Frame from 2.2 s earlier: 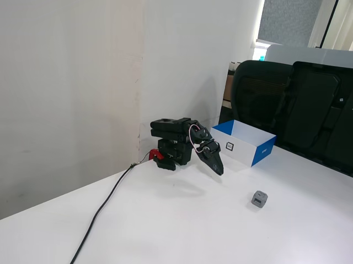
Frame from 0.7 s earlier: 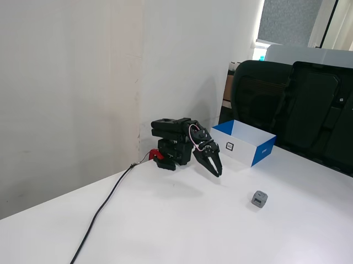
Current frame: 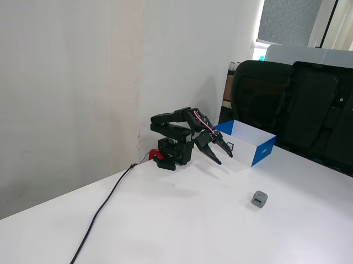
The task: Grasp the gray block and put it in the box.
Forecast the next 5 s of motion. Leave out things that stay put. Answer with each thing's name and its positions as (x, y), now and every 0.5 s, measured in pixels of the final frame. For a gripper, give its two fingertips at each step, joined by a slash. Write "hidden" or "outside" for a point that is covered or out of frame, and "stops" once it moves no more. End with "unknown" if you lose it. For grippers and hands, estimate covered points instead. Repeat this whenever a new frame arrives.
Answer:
black gripper: (221, 164)/(232, 157) (223, 171)/(233, 164) (227, 178)/(237, 169) (231, 185)/(241, 174) (237, 190)/(243, 180) (244, 193)/(246, 183) (252, 197)/(252, 186) (257, 201)/(257, 190) (260, 206)/(260, 196) (257, 203)/(261, 194) (252, 198)/(262, 191)

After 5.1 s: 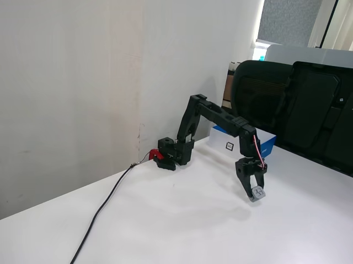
gray block: (257, 194) (262, 170) (256, 142) (249, 133) (243, 123) (238, 117) (240, 124) (238, 138) stops
black gripper: (251, 197)/(262, 190) (256, 174)/(268, 167) (251, 146)/(260, 137) (245, 136)/(252, 129) (239, 127)/(245, 120) (235, 120)/(239, 114) (237, 124)/(243, 117) (238, 121)/(247, 116) (246, 125)/(253, 123) (244, 133)/(249, 131) (242, 141)/(246, 140)

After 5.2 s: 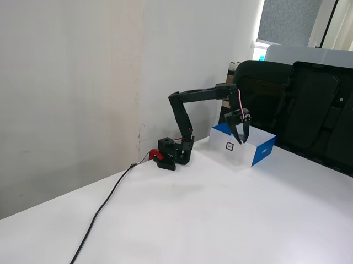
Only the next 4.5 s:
black gripper: (241, 144)/(244, 143) (232, 162)/(235, 161) (225, 173)/(228, 172) (216, 182)/(219, 181) (215, 183)/(218, 182) (219, 177)/(222, 175) stops

